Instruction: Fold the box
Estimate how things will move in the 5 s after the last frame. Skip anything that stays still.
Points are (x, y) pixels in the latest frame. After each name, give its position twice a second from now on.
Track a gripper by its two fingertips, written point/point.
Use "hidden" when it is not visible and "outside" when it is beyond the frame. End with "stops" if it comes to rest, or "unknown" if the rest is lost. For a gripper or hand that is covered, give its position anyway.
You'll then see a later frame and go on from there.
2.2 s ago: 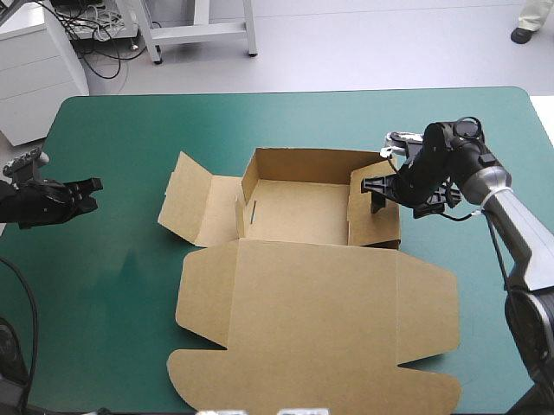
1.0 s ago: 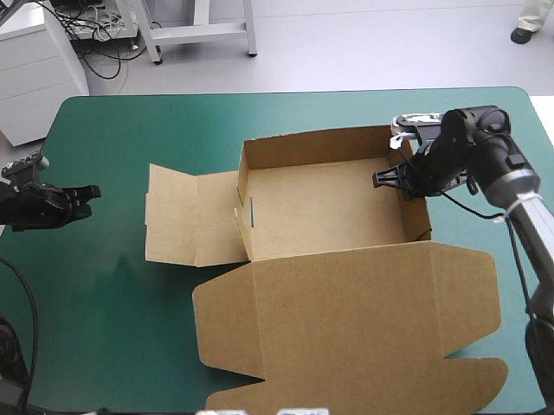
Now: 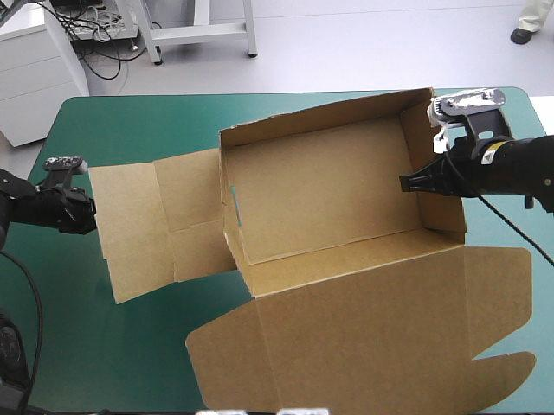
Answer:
brown cardboard box: (336, 255) (315, 242) (324, 237) (335, 238) (339, 237) (332, 238) (323, 237) (315, 239) (309, 239) (309, 240) (302, 245)
left gripper: (106, 225)/(105, 220) (144, 209)/(143, 204) (197, 193)/(197, 188) (233, 174)/(233, 169) (241, 158)/(241, 152) (240, 167)/(240, 161) (241, 178)/(238, 172) (234, 178)/(216, 175) (227, 176)/(203, 176) (220, 174)/(212, 174) (227, 170)/(220, 170)
right gripper: (434, 184)/(442, 183) (414, 172)/(423, 171) (408, 163)/(417, 163) (414, 163)/(423, 162) (418, 163)/(426, 162) (411, 164)/(420, 163) (401, 165)/(410, 164) (393, 168)/(402, 167) (387, 169)/(396, 169) (388, 170)/(397, 170) (381, 174)/(389, 174)

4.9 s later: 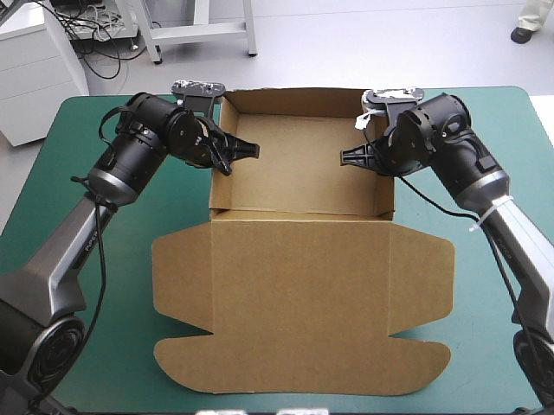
brown cardboard box: (302, 245) (302, 246) (312, 258) (309, 256) (309, 257) (312, 257) (312, 257) (313, 257) (314, 259) (314, 270) (313, 278)
left gripper: (227, 169)/(220, 169) (227, 170)/(220, 170) (239, 172)/(199, 168) (231, 159)/(189, 156) (234, 173)/(189, 174) (237, 193)/(196, 194) (233, 190)/(203, 191) (228, 187)/(211, 187) (227, 185)/(220, 185) (237, 188)/(231, 188) (246, 192)/(236, 190)
right gripper: (381, 174)/(389, 174) (381, 175)/(389, 175) (380, 179)/(388, 178) (380, 177)/(388, 176) (380, 177)/(388, 176) (381, 177)/(389, 176) (381, 177)/(389, 176) (382, 177)/(389, 176) (382, 180)/(389, 179) (381, 192)/(387, 192) (374, 202)/(388, 202)

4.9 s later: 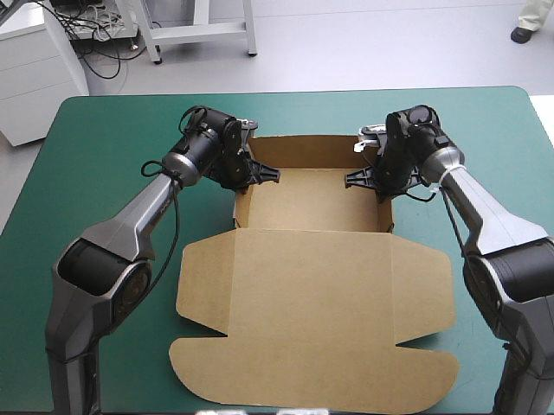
brown cardboard box: (315, 278) (307, 278) (300, 270) (300, 270) (300, 270) (300, 270) (300, 270) (300, 270) (324, 244) (421, 176) (482, 186)
left gripper: (245, 191)/(239, 190) (248, 193)/(229, 190) (209, 143)/(180, 139) (151, 119)/(119, 102) (132, 240)/(113, 200) (123, 323)/(111, 271) (128, 355)/(115, 302) (130, 367)/(116, 313) (130, 367)/(116, 313) (131, 366)/(117, 312) (131, 361)/(118, 306)
right gripper: (380, 201)/(386, 201) (357, 203)/(392, 202) (359, 157)/(400, 157) (365, 143)/(407, 144) (359, 160)/(400, 161) (353, 176)/(393, 177) (347, 191)/(385, 190) (356, 198)/(370, 197) (380, 165)/(387, 164) (514, 112)/(522, 112) (551, 130)/(552, 131)

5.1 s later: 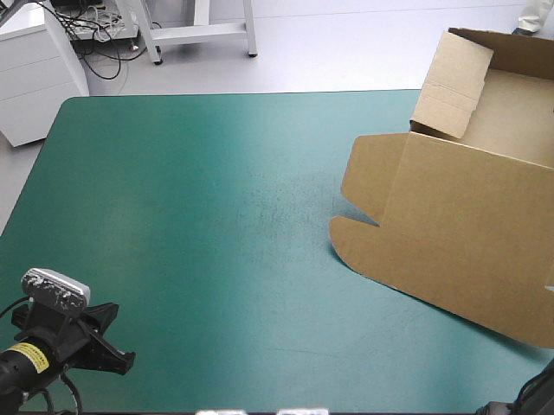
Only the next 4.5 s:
brown cardboard box: (492, 190) (485, 217) (486, 228) stops
left gripper: (132, 361)/(118, 305) (132, 361)/(118, 305) (132, 361)/(118, 305) (131, 360)/(117, 305) (130, 363)/(115, 305) (130, 370)/(116, 307) (131, 376)/(117, 308) (131, 383)/(117, 311) (131, 389)/(116, 315) (138, 389)/(126, 319)
right gripper: (552, 136)/(552, 137) (552, 169)/(552, 172) (552, 185)/(552, 188) outside (533, 170)/(540, 172) (495, 239)/(508, 213) (457, 309)/(476, 253) (453, 349)/(479, 285) (464, 374)/(500, 312) (464, 375)/(500, 315)

